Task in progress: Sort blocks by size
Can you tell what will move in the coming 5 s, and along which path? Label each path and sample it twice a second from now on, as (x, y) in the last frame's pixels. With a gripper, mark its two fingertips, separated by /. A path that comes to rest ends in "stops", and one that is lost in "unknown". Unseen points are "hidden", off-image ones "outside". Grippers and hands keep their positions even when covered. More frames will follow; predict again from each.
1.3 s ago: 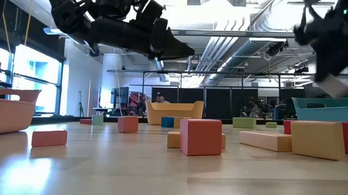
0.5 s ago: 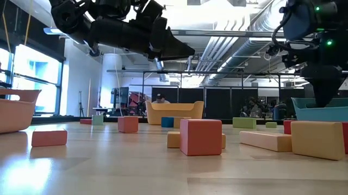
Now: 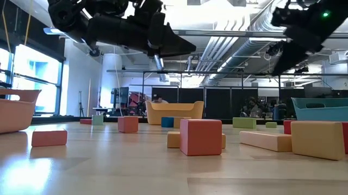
flat blue block: hidden hidden hidden hidden hidden hidden hidden hidden (329, 3) (260, 7) (226, 19)
robot's left gripper: (192, 52)/(196, 49) (197, 26)/(199, 16) (164, 14)/(162, 4) (146, 36)/(144, 29) (148, 33)/(148, 25) (148, 40)/(147, 33) (152, 57)/(152, 53) (152, 63)/(152, 61) (196, 6)/outside outside outside
robot's right gripper: (272, 75)/(276, 74) (221, 44)/(224, 52) (219, 10)/(216, 28) (277, 7)/(261, 33) outside outside outside outside outside (246, 10)/(241, 17) (227, 32)/(226, 36)

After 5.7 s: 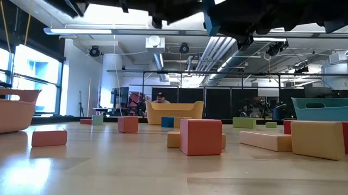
flat blue block: (211, 14) (213, 15) (189, 33) (173, 76) hidden hidden hidden hidden hidden hidden hidden
robot's left gripper: (210, 7)/outside (219, 9)/outside (200, 15)/(203, 11) (177, 73)/(180, 72) (164, 100)/(170, 100) (170, 67)/(176, 65) (179, 45)/(182, 36) (173, 8)/outside outside outside outside
robot's right gripper: (207, 16)/(205, 25) (208, 15)/(206, 24) (217, 60)/(220, 75) (223, 50)/(228, 65) (224, 51)/(228, 66) (228, 50)/(232, 66) (235, 45)/(238, 61) (234, 46)/(237, 62) (237, 11)/(230, 31) outside/(278, 22) outside

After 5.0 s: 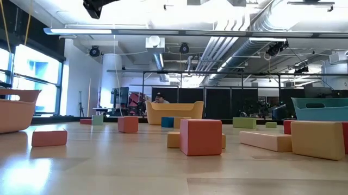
yellow cube: (318, 140) (318, 140) (318, 140) (318, 140) (318, 140) (318, 140) (285, 101) (233, 44) (197, 20) (210, 68) (223, 115)
long tan block: (268, 141) (268, 141) (268, 141) (268, 141) (268, 141) (268, 141) (272, 142) (275, 142) (281, 141) (294, 138) (308, 135)
large crimson block: (319, 135) (319, 135) (319, 135) (319, 135) (319, 135) (324, 135) (330, 135) (333, 135) (333, 135) hidden hidden
long yellow block: (196, 140) (196, 140) (196, 140) (196, 140) (196, 140) (196, 140) (196, 140) (196, 140) (187, 140) (163, 139) (139, 139)
robot's left gripper: outside outside outside (146, 38)/(143, 30) (149, 46)/(149, 40) (152, 48)/(151, 44) (152, 47)/(151, 43) outside/(169, 3) outside outside outside
robot's right gripper: outside outside/(326, 89) (238, 54)/(224, 67) (223, 89)/(198, 102) outside/(302, 106) outside/(289, 130) (343, 130)/(309, 128) (225, 7)/(215, 22) outside outside outside/(186, 16)

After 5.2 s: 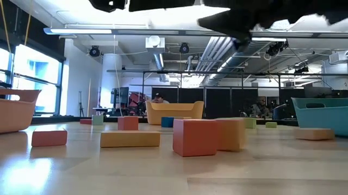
yellow cube: (228, 134) (231, 135) (231, 135) (230, 135) (238, 133) (160, 46) (97, 29) hidden hidden hidden hidden
robot's left gripper: outside (209, 36)/(209, 30) (227, 100)/(237, 93) (224, 137)/(238, 133) (234, 128)/(238, 128) (167, 33)/(168, 33) (54, 43)/(55, 43) outside outside (86, 18)/outside (112, 91)/(75, 91)
robot's right gripper: (203, 5)/(199, 22) (278, 73)/(268, 81) (288, 54)/(277, 62) (302, 45)/(288, 53) (298, 42)/(287, 51) (280, 61)/(274, 66) (273, 55)/(267, 61) (274, 55)/(268, 60) (273, 53)/(267, 59) (270, 54)/(264, 60) (269, 54)/(264, 60)

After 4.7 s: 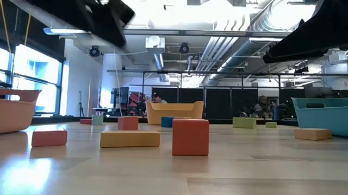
flat coral red block: (49, 138) (49, 138) (61, 137) (126, 113) (174, 94) hidden hidden hidden hidden hidden hidden
robot's left gripper: (125, 47)/(97, 36) (81, 112)/(34, 113) (70, 145)/(39, 150) (157, 93)/(154, 95) (176, 99)/(177, 100) (167, 110)/(171, 112) (169, 76)/(174, 76) (189, 24)/(191, 12) (191, 12)/outside (192, 16)/(197, 1) (193, 18)/(198, 4)
robot's right gripper: (270, 54)/(264, 60) (269, 53)/(264, 59) (270, 52)/(264, 59) (269, 54)/(264, 60) (265, 55)/(261, 61) (254, 62)/(251, 67) (253, 61)/(252, 67) (247, 41)/(245, 51) (282, 25)/(260, 44) outside outside

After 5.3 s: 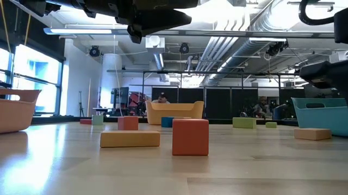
large crimson block: hidden (313, 77) (342, 97) hidden hidden hidden hidden hidden hidden hidden hidden
small flat crimson block: (86, 121) (86, 121) (86, 121) (86, 121) (86, 121) (86, 121) (86, 121) (86, 121) (96, 121) (112, 121) (118, 121)
robot's left gripper: (193, 18)/(198, 4) (193, 18)/(198, 3) (192, 19)/(198, 4) (184, 33)/(191, 21) (129, 77)/(136, 73) (102, 97)/(108, 99) (99, 100)/(107, 102) (86, 111)/(97, 113) (83, 120)/(96, 121) (102, 119)/(112, 118) (123, 110)/(128, 111)
robot's right gripper: outside (325, 81)/(309, 80) outside outside (315, 73)/(319, 69) (258, 40)/(262, 45) (252, 53)/(256, 60) stops

